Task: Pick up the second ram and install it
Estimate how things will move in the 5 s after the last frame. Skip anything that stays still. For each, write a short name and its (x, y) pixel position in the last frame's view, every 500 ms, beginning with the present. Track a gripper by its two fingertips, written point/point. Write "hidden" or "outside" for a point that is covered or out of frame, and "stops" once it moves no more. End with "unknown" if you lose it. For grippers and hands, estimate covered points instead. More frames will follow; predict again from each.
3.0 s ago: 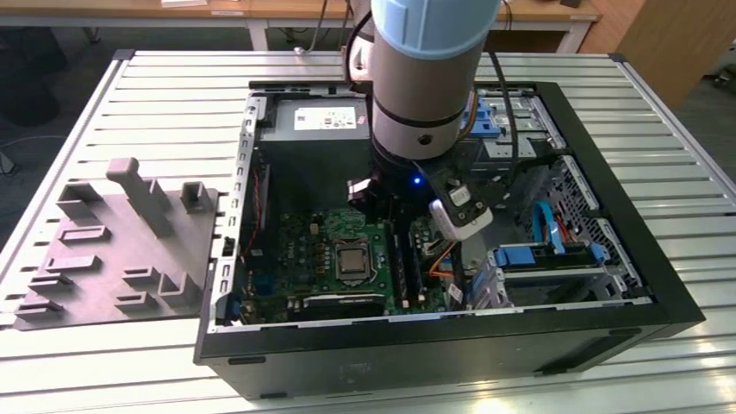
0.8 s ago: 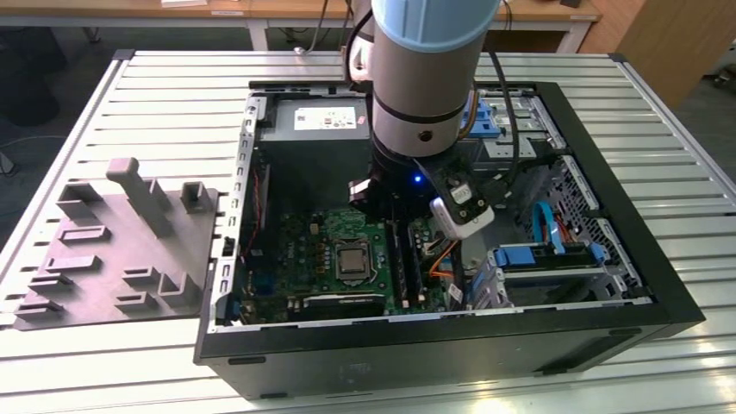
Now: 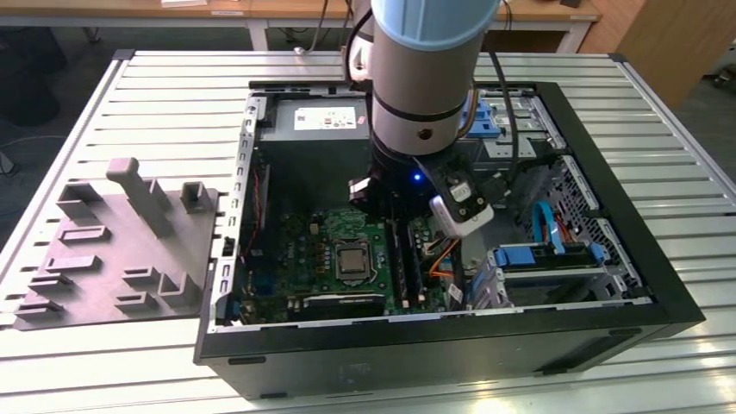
gripper: (403, 235)/(403, 235) (403, 231)/(402, 231) (402, 229)/(402, 229) (402, 229)/(402, 229) (401, 226)/(401, 226) (401, 224)/(400, 224) (400, 222)/(399, 222) stops

